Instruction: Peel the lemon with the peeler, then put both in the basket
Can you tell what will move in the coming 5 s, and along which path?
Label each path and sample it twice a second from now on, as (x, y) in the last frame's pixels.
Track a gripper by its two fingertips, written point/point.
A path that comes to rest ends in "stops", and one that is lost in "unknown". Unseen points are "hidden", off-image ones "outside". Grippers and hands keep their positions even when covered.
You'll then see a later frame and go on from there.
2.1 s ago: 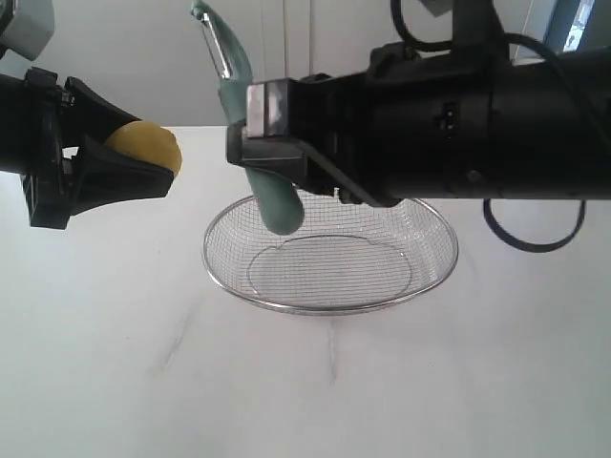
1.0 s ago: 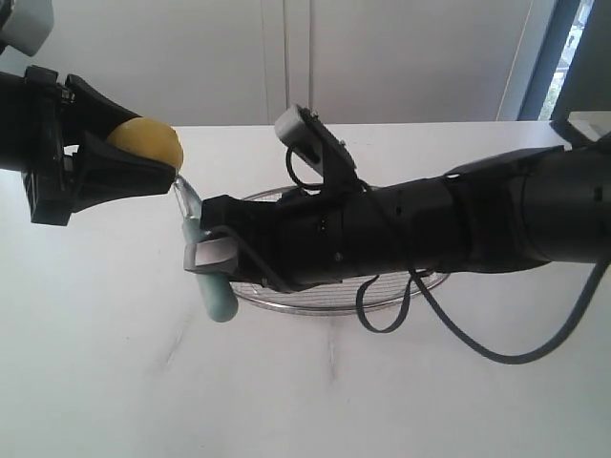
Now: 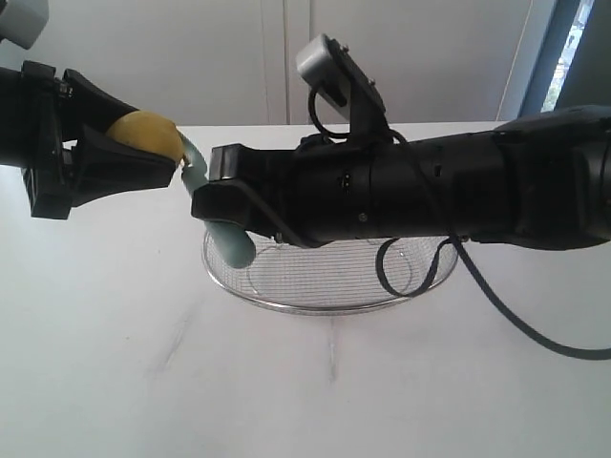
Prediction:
yellow lemon: (144, 145) (145, 146) (145, 147) (144, 147) (144, 148) (144, 148) (144, 148) (144, 148) (144, 149) (145, 154) (103, 177)
teal peeler: (212, 200) (213, 215) (253, 230) (294, 246) (300, 251) (257, 238) (213, 226) (216, 182) (220, 138) (263, 118) (374, 162)
robot's left gripper: (154, 135)/(174, 174) (154, 134)/(175, 173) (154, 135)/(174, 175) (154, 135)/(174, 175) (154, 135)/(174, 175) (154, 135)/(174, 175) (154, 135)/(174, 175) (154, 135)/(174, 175) (154, 135)/(174, 175) (154, 135)/(174, 175) (109, 180)/(140, 198)
robot's right gripper: (193, 207)/(216, 215) (198, 221)/(220, 228) (209, 146)/(234, 155) (296, 180)/(321, 185) (256, 273)/(279, 278) (199, 260)/(221, 266) (199, 233)/(221, 241) (205, 200)/(228, 208) (208, 161)/(232, 171) (269, 134)/(296, 134) (375, 203)/(400, 188)

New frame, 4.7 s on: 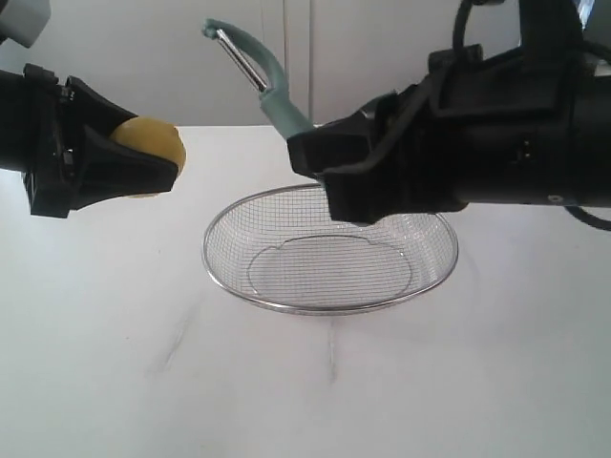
yellow lemon: (146, 156) (74, 190) (60, 238) (90, 220) stops
teal peeler: (284, 113) (434, 196) (462, 171) (418, 192) (405, 173) (441, 108) (418, 148) (380, 215) (371, 246) (369, 262) (365, 253)
robot's left gripper: (155, 142)/(176, 176) (75, 187)/(110, 204) (52, 226)/(96, 262) (79, 206)/(124, 243) stops
robot's right gripper: (297, 154)/(323, 144) (440, 224)/(467, 207) (457, 191)/(483, 172) (415, 210)/(437, 192) (399, 191)/(422, 176) (429, 118)/(454, 106) (376, 198)/(395, 190) (365, 241)/(384, 234) (361, 262)/(381, 257) (362, 282)/(382, 278) (356, 267)/(375, 262)

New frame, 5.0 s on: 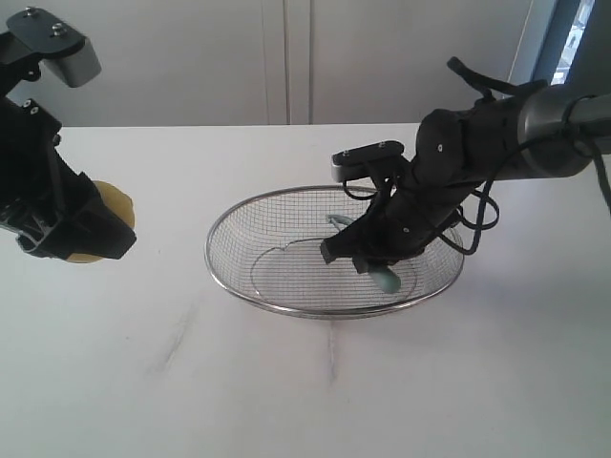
yellow lemon: (93, 221) (93, 221) (93, 221) (93, 221) (174, 213) (255, 205) (290, 230) (289, 252) (289, 257) stops
teal peeler: (365, 253) (347, 265) stops
robot's left gripper: (83, 208)/(128, 244) (83, 208)/(128, 244) (83, 208)/(128, 244) (83, 207)/(128, 243) (112, 186)/(158, 216) (271, 175)/(309, 206) (285, 222)/(319, 251) (283, 244)/(316, 273) (283, 245)/(316, 274) (281, 241)/(317, 274) (286, 209)/(325, 241)
robot's right gripper: (356, 267)/(375, 262) (347, 282)/(385, 269) (408, 175)/(410, 174) (533, 217)/(533, 217) (550, 213)/(551, 213) stops

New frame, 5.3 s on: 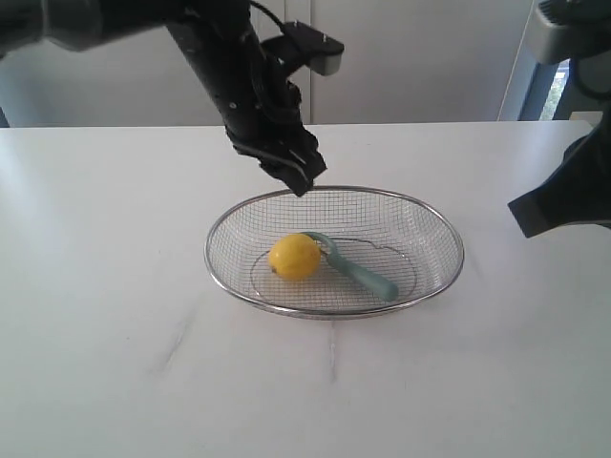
robot's left gripper: (276, 167)/(310, 191) (257, 147)/(260, 149) (255, 146)/(258, 148) (258, 157)/(260, 159) (225, 143)/(227, 145) (263, 131)/(265, 133) (62, 140)/(66, 141) outside outside outside outside

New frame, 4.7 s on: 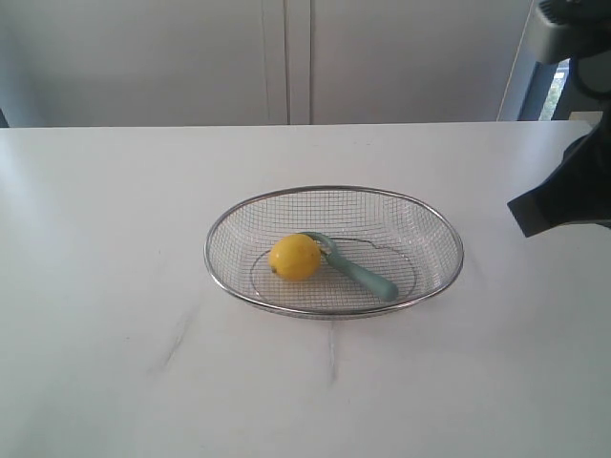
robot's right gripper: (549, 210)/(549, 210) (549, 210)/(549, 209) (549, 210)/(549, 209) (549, 210)/(549, 209) (559, 192)/(560, 192) outside outside outside outside outside outside

